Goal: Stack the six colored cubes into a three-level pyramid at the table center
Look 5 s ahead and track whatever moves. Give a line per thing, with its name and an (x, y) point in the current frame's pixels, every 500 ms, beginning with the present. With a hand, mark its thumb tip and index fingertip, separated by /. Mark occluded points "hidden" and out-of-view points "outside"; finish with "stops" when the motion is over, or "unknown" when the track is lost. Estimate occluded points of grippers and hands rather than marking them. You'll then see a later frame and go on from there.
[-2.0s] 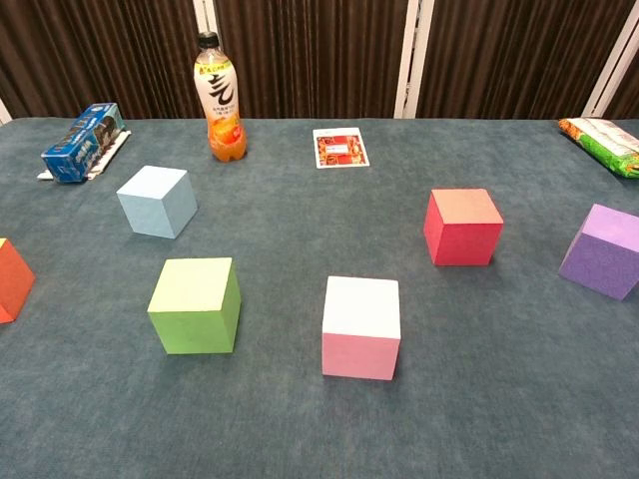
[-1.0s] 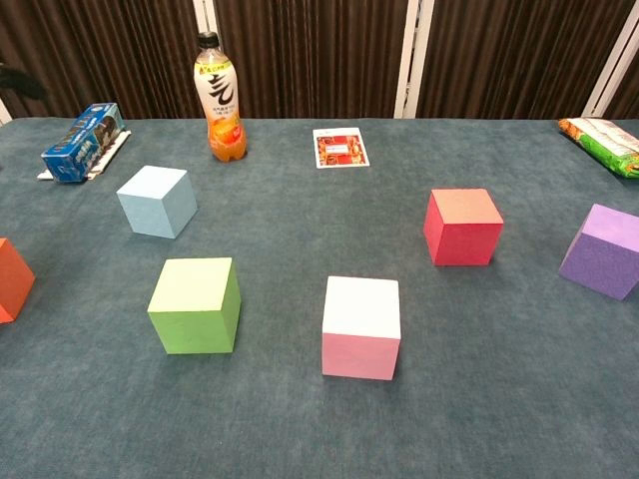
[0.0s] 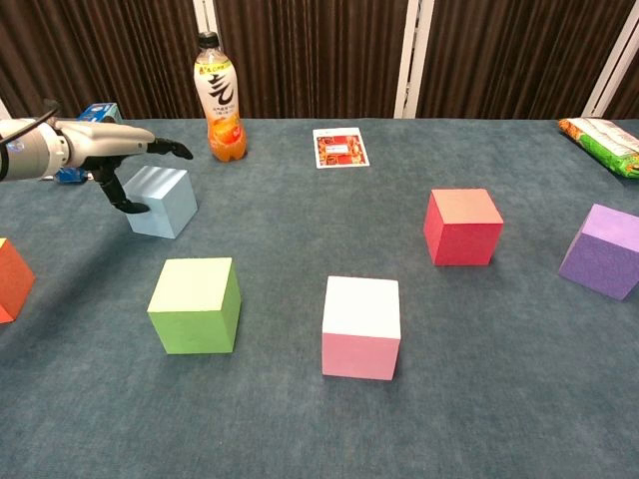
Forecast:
light blue cube: (157, 202) (187, 199) (228, 203) (245, 210) stops
red cube: (462, 227) (462, 227) (462, 227) (462, 227) (462, 227) (462, 227) (461, 227) (437, 214) (369, 194) (316, 197) (297, 205)
left robot hand: (150, 209)/(193, 158) (186, 208)/(209, 165) (230, 213)/(250, 169) (233, 212)/(257, 162) (195, 189)/(229, 127) (119, 184)/(161, 114) (114, 189)/(154, 115) (93, 180)/(134, 102) (76, 177)/(119, 98) (72, 182)/(113, 103) (70, 190)/(111, 113)
right robot hand: outside outside outside outside outside (530, 221)/(489, 139) (485, 236)/(463, 182) (448, 229)/(440, 177) (376, 207)/(377, 157) (320, 209)/(326, 162) (298, 216)/(307, 170)

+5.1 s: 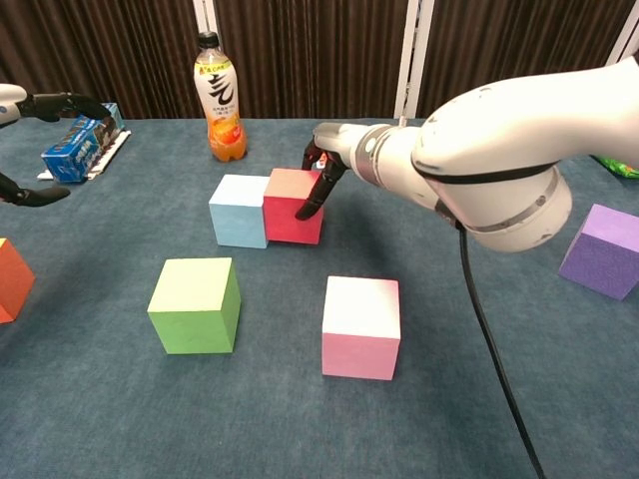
left robot hand: (70, 192)/(111, 115) (75, 194)/(115, 118) (76, 198)/(116, 123) (74, 200)/(114, 124) (75, 201)/(116, 125) (74, 201)/(115, 122) (74, 207)/(115, 127) (69, 208)/(110, 128) (48, 204)/(90, 124) (16, 221)/(64, 140) (18, 226)/(64, 142)
right robot hand: (296, 217)/(305, 172) (296, 222)/(304, 177) (293, 223)/(300, 179) (292, 225)/(299, 179) (298, 222)/(302, 172) (322, 209)/(318, 152) (332, 233)/(325, 175) (309, 254)/(303, 192) (347, 213)/(335, 145) (432, 207)/(397, 121) (444, 331)/(388, 217)

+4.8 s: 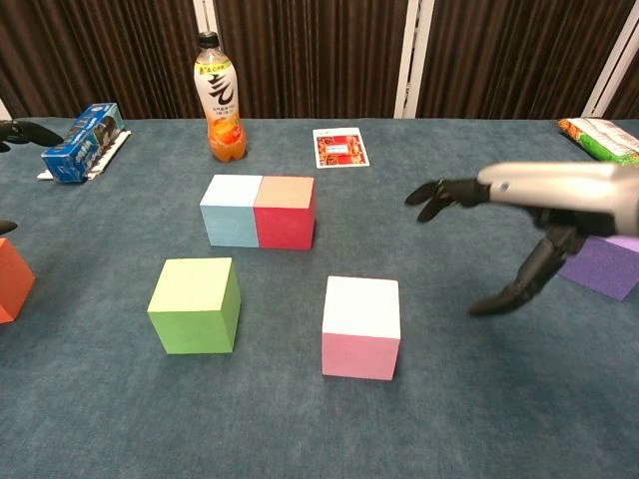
pink cube: (360, 327) (360, 327) (363, 321) (383, 229) (374, 189) (350, 206) (346, 212) (351, 208) (349, 210) (342, 212) (336, 212)
right robot hand: (468, 310)/(405, 203) (394, 373)/(352, 246) (375, 355)/(361, 265) (388, 252)/(381, 184) (381, 205)/(374, 150) (355, 221)/(349, 172) (357, 227)/(341, 172) (358, 224)/(353, 173) (355, 226)/(353, 176) (348, 228)/(346, 178) (342, 229)/(341, 179)

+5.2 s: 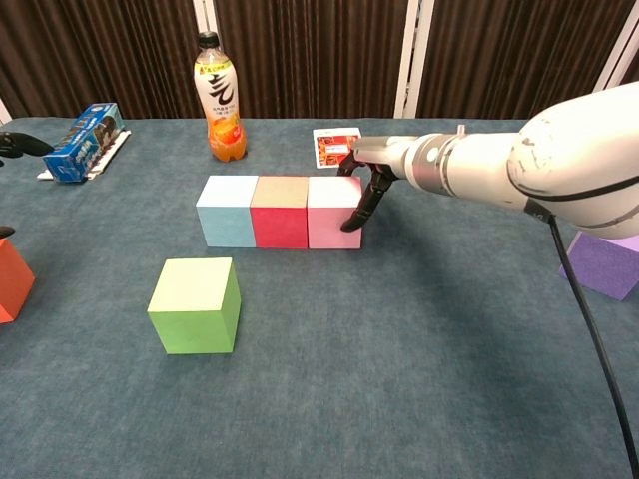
light blue cube: (230, 211) (230, 211) (230, 211) (230, 211) (235, 210) (248, 209) (254, 208) stops
red cube: (281, 212) (281, 212) (281, 212) (281, 212) (287, 212) (299, 211) (305, 211) stops
pink cube: (334, 212) (335, 213) (335, 213) (335, 213) (341, 213) (353, 213) (358, 213) stops
orange cube: (4, 280) (4, 280) (4, 280) (4, 280) (4, 280) (4, 280) (4, 280) (4, 280) (4, 280) (5, 278) (32, 231)
left robot hand: (15, 231)/(54, 151) (31, 219)/(71, 141) (85, 197)/(126, 128) (149, 195)/(186, 137) (193, 200)/(229, 146) (211, 197)/(248, 143) (147, 177)/(181, 119) outside outside outside (10, 238)/(42, 191)
right robot hand: (340, 229)/(339, 179) (352, 217)/(341, 159) (430, 171)/(411, 96) (527, 150)/(506, 61) (541, 171)/(517, 83) (554, 175)/(533, 90) (585, 161)/(562, 70) (613, 156)/(584, 59) (626, 163)/(593, 65) (629, 167)/(595, 70) (637, 168)/(607, 70)

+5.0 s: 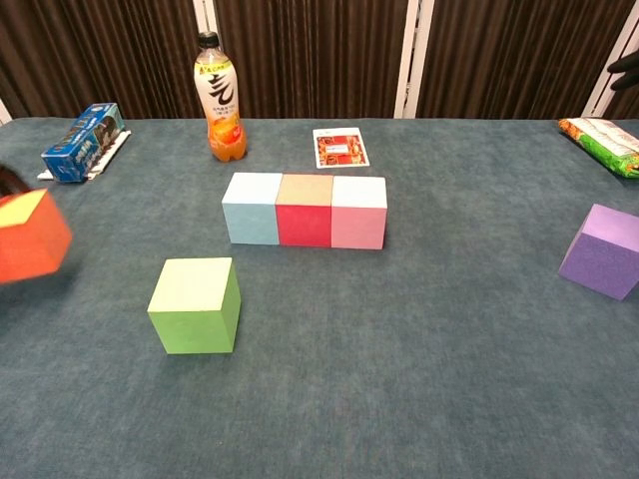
orange cube: (22, 237) (176, 148) (271, 143) (270, 156) (273, 162) stops
left robot hand: (0, 244)/(32, 197) (158, 151)/(187, 105) (262, 148)/(288, 101) (263, 160)/(291, 120) (268, 165)/(291, 125) (272, 167)/(295, 127) (270, 167)/(294, 127) (270, 171)/(297, 129) (263, 166)/(290, 106) (212, 149)/(239, 72) (142, 138)/(167, 56)
right robot hand: (637, 168)/(607, 70) outside outside outside outside outside outside outside outside (637, 249)/(599, 152) (637, 259)/(588, 163)

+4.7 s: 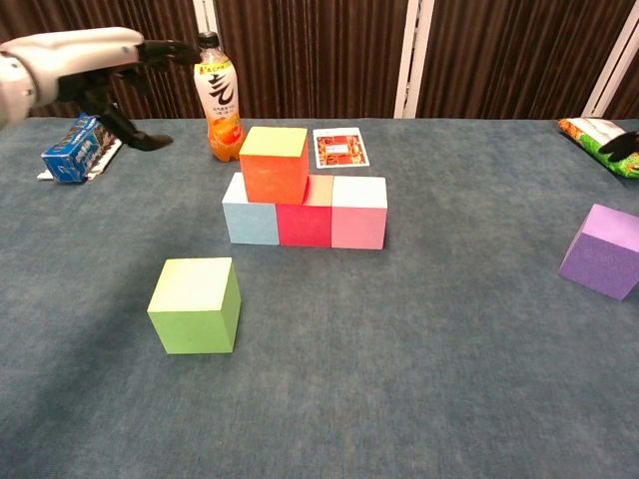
purple cube: (608, 251) (608, 251) (609, 253) (609, 253) (589, 245) (552, 219) (520, 213) (510, 219) (510, 219) (509, 217) (501, 188)
left robot hand: (173, 140)/(202, 60) (116, 136)/(137, 53) (101, 135)/(123, 53) (87, 136)/(109, 55) (73, 144)/(95, 65) (65, 158)/(88, 79) (57, 170)/(80, 92) (46, 175)/(68, 98) (37, 177)/(59, 101) (33, 179)/(55, 99) (27, 182)/(52, 98)
right robot hand: (637, 249)/(599, 152) (637, 267)/(578, 174) (637, 269)/(573, 176) (637, 273)/(561, 185) (611, 273)/(546, 204) (554, 244)/(536, 183) (512, 237)/(506, 168) (515, 230)/(479, 158) (533, 230)/(477, 167) (528, 235)/(482, 182) (509, 207)/(478, 151)

